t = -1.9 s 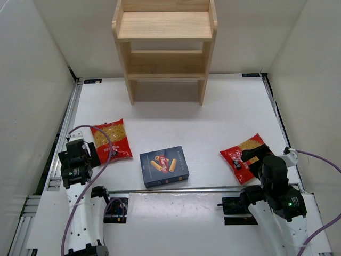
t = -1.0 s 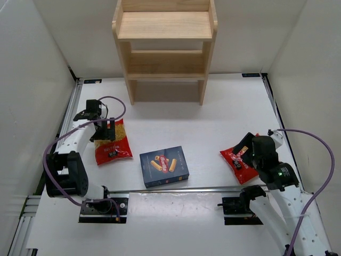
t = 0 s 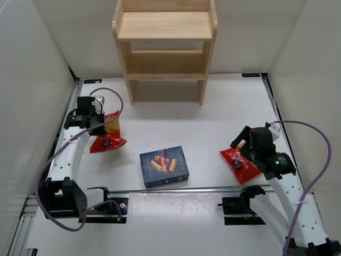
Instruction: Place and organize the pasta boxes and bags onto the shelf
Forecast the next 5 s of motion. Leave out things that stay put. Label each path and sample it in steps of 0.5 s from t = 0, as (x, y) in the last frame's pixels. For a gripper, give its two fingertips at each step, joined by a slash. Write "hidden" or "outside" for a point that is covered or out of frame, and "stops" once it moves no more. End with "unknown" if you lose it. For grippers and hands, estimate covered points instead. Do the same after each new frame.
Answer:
red pasta bag: (107, 133) (90, 64) (133, 15) (141, 15) (147, 17) stops
red pasta bag: (247, 159) (247, 159) (247, 159) (247, 159) (247, 159) (247, 158) (245, 155) (239, 137) (247, 87) (221, 25) (193, 18)
robot's left gripper: (102, 132)/(104, 132) (84, 62)/(86, 62) (123, 3)/(125, 4) (139, 8)/(141, 8) outside (53, 60)/(77, 49) (58, 106)/(80, 98) (57, 109)/(78, 101) (60, 111)/(81, 104) (62, 112)/(83, 106) (66, 119)/(86, 113)
robot's right gripper: (234, 142)/(250, 154) (232, 141)/(248, 152) (230, 141)/(246, 152) (232, 145)/(249, 157) (240, 139)/(257, 150) (239, 153)/(253, 165) (242, 154)/(243, 154) (237, 138)/(239, 139) (249, 76)/(251, 75) outside (191, 2)/(193, 2)

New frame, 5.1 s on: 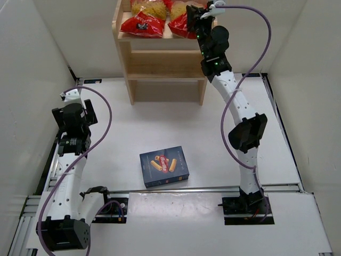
blue Barilla pasta box: (164, 167) (164, 167) (164, 167) (164, 167) (164, 167) (162, 167) (162, 165) (165, 158) (164, 152) (162, 151) (161, 150)
robot's left gripper: (66, 119)/(86, 113) (90, 109)/(109, 109) (137, 130)/(152, 138) (136, 141)/(149, 147) (135, 149)/(147, 154) (137, 160)/(148, 162) (139, 165)/(146, 165) (145, 160)/(151, 159) (144, 157)/(151, 157) (144, 151)/(151, 151) (131, 137)/(140, 138)
robot's right gripper: (189, 5)/(191, 5) outside (214, 76)/(236, 69) (192, 164)/(205, 162) (181, 162)/(192, 161) (176, 158)/(180, 157) (178, 156)/(179, 156) (181, 144)/(181, 144) (153, 133)/(153, 133) (145, 133)/(154, 127) (162, 125)/(182, 131)

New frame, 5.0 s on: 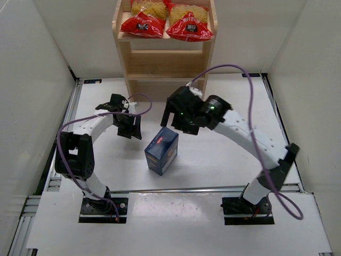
blue Barilla pasta box: (161, 150) (161, 150) (161, 150) (162, 150) (165, 149) (170, 135) (161, 100) (156, 77) (152, 59) stops
robot's left gripper: (131, 137)/(141, 138) (118, 134)/(128, 134) (117, 137)/(127, 136) (116, 137)/(126, 136) (116, 137)/(125, 136) (111, 138)/(121, 136) (107, 140)/(117, 137) (106, 143)/(116, 139) stops
robot's right gripper: (162, 125)/(183, 131) (156, 133)/(174, 146) (156, 136)/(173, 149) (158, 139)/(171, 147) (163, 140)/(176, 148) (175, 127)/(185, 134) (176, 88)/(180, 93) (173, 66)/(171, 75) (172, 45)/(170, 55) (171, 45)/(170, 55) (169, 43)/(170, 59)

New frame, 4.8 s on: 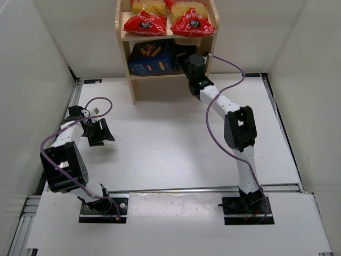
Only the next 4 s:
blue Barilla pasta box: (153, 57) (152, 63) (153, 65) (154, 65) (154, 63) (155, 61) stops
robot's left gripper: (104, 144)/(114, 139) (104, 145)/(114, 140) (105, 145)/(115, 141) (106, 146)/(116, 142) (105, 146)/(116, 142) (104, 147)/(115, 142) (101, 147)/(113, 142) (94, 146)/(107, 141) (79, 147)/(94, 143)
robot's right gripper: (170, 44)/(170, 55) (168, 55)/(173, 71) (173, 54)/(185, 67) (166, 89)/(169, 89) (162, 81)/(162, 81) (171, 69)/(171, 69) (167, 102)/(167, 102) (215, 144)/(236, 142) (247, 149)/(267, 161)

